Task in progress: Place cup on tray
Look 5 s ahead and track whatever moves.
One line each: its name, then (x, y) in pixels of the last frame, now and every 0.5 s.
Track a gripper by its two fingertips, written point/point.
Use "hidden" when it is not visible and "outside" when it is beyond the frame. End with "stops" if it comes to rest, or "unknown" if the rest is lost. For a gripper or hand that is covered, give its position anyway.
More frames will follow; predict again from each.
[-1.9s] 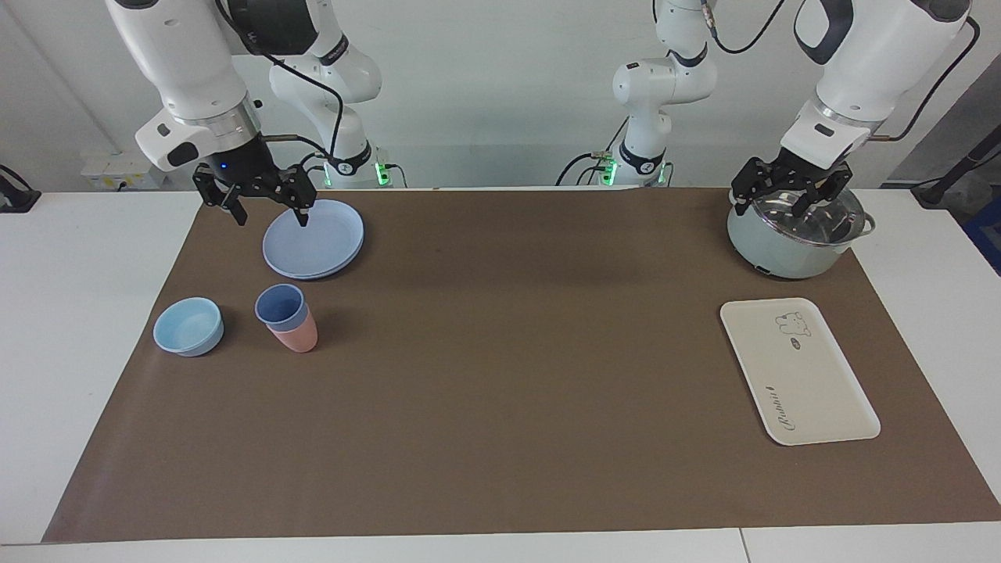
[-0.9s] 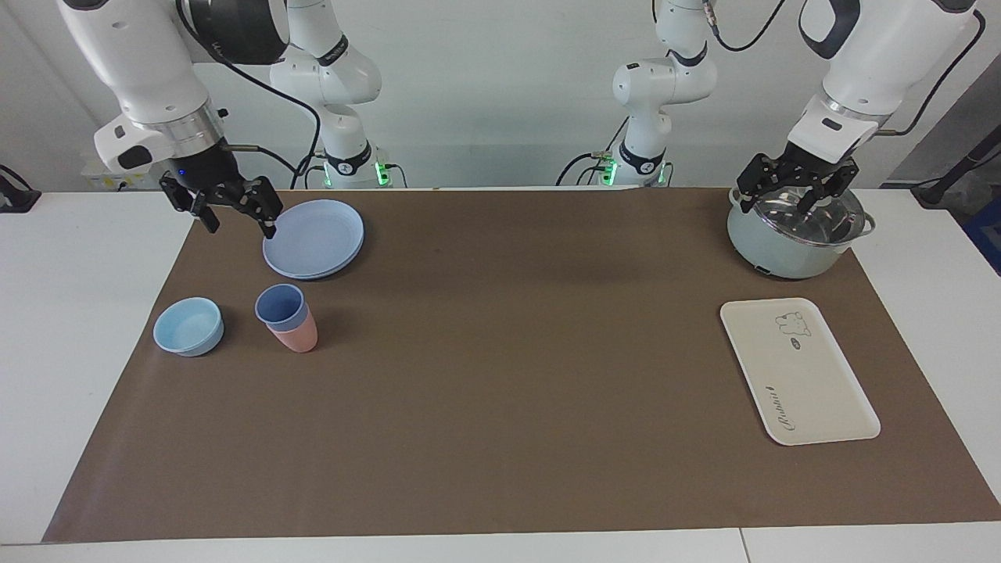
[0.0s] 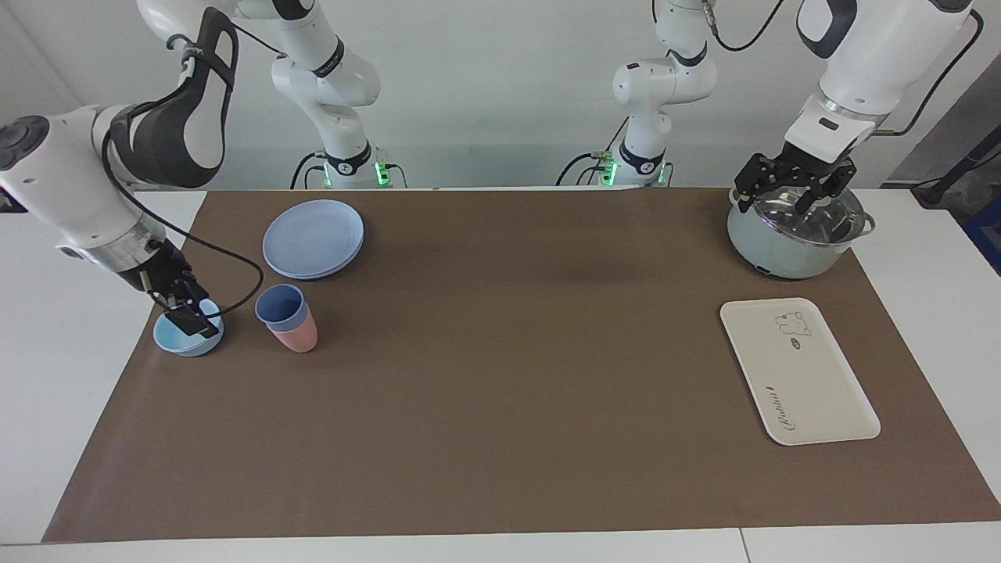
blue cup: (286, 314) (286, 314) (286, 314) (286, 314) (286, 314) (293, 311) (318, 297) (369, 275) (438, 245) (485, 229) (505, 227)
pink cup: (291, 325) (291, 325) (291, 325) (291, 325) (291, 325) (299, 322) (324, 309) (374, 290) (439, 262) (482, 248) (499, 247)
robot's left gripper: (745, 208)/(799, 209) (744, 208)/(798, 209) (743, 208)/(797, 209) (743, 207)/(797, 209) (742, 207)/(796, 209) (741, 207)/(795, 209) (740, 207)/(794, 208) (712, 209)/(764, 210) (574, 214)/(621, 211) (534, 211)/(574, 209) (518, 224)/(548, 222)
robot's right gripper: (203, 299)/(212, 333) (227, 306)/(230, 343) (248, 309)/(243, 348) (257, 319)/(250, 355) (289, 316)/(283, 351) (302, 314)/(295, 349) (337, 303)/(335, 331) (385, 279)/(388, 308) (453, 251)/(457, 284) (487, 241)/(491, 273) (499, 241)/(504, 272)

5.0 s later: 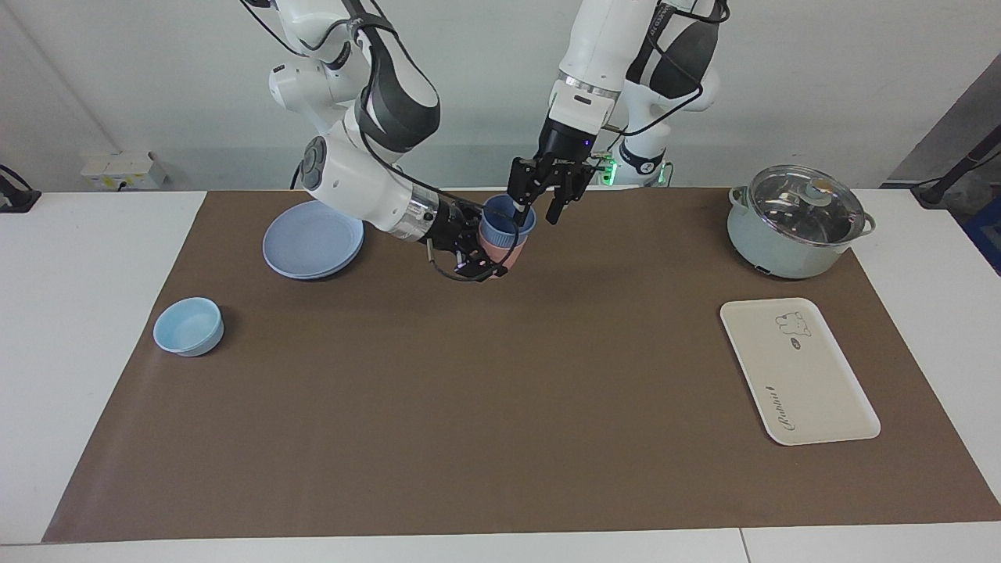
blue cup: (505, 227) (505, 230) (509, 225) (598, 206) (707, 261) (790, 320) (789, 344) stops
pink cup: (499, 247) (499, 250) (499, 252) (472, 261) (410, 285) (349, 313) (315, 336) stops
robot's left gripper: (519, 223)/(550, 221) (525, 232)/(533, 231) (538, 208)/(541, 208) (617, 189)/(620, 189) (783, 263)/(786, 262) (819, 332)/(822, 331) (812, 342)/(821, 341) (800, 310)/(845, 309) (748, 234)/(799, 239) (695, 224)/(745, 227) (725, 184)/(781, 186)
robot's right gripper: (497, 241)/(503, 272) (500, 243)/(505, 274) (497, 245)/(502, 276) (480, 254)/(480, 287) (407, 279)/(402, 312) (355, 317)/(350, 347) (330, 332)/(323, 362) (332, 333)/(325, 364) (319, 333)/(310, 370) (295, 331)/(289, 366) (255, 296)/(271, 323)

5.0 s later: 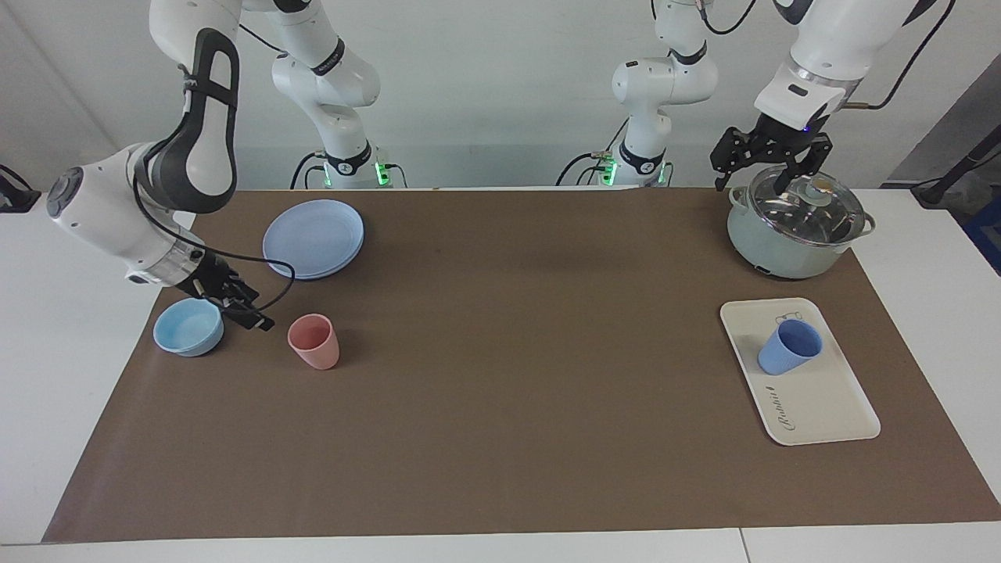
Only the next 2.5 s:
robot's left gripper: (722, 187)/(777, 189) (734, 193)/(790, 196) (750, 201)/(806, 204) (745, 203)/(800, 203) stops
robot's right gripper: (255, 301)/(269, 327) (261, 260)/(292, 275) (267, 242)/(316, 249) (252, 222)/(305, 230) (251, 210)/(305, 215) (245, 211)/(300, 216)

